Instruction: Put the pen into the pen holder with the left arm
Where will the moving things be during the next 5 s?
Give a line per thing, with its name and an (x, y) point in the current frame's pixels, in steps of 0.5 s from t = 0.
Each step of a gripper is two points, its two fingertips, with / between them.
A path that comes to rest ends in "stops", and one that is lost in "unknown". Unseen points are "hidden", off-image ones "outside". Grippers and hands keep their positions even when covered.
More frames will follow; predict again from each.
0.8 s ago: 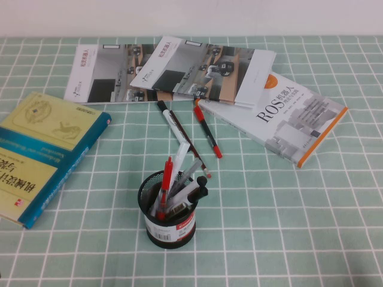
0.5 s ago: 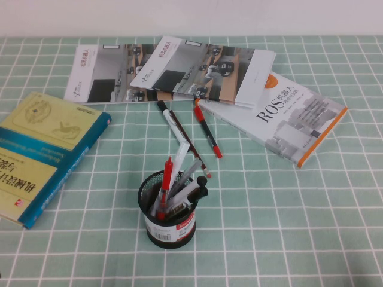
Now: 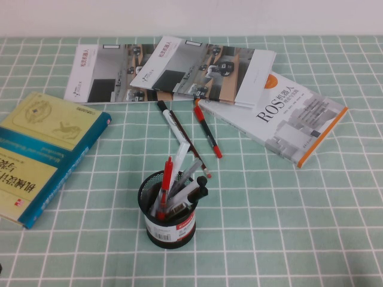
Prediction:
white marker with black cap: (174, 126) (174, 126) (174, 126) (174, 126) (174, 126) (174, 126) (174, 126) (170, 127) (165, 127) (150, 65) (121, 47)
robot's left gripper: outside outside outside (66, 140)/(66, 140) (156, 112)/(156, 112) (179, 119)/(188, 120) (161, 125)/(181, 123) (162, 135)/(179, 133) (162, 136)/(167, 136) (148, 67)/(155, 68) (116, 55)/(124, 55)

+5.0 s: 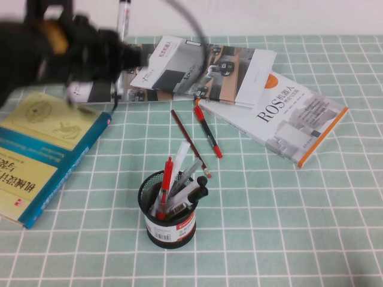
white marker with black cap: (121, 47) (134, 130) (175, 157) (164, 169) (162, 172) (152, 178) stops
robot's left gripper: (116, 55)/(124, 55) (129, 145)/(137, 149) (169, 167)/(175, 171) (159, 179)/(165, 182) (157, 180)/(165, 184) (135, 170)/(163, 183) (82, 187)/(82, 187) (65, 222)/(65, 222) outside outside outside

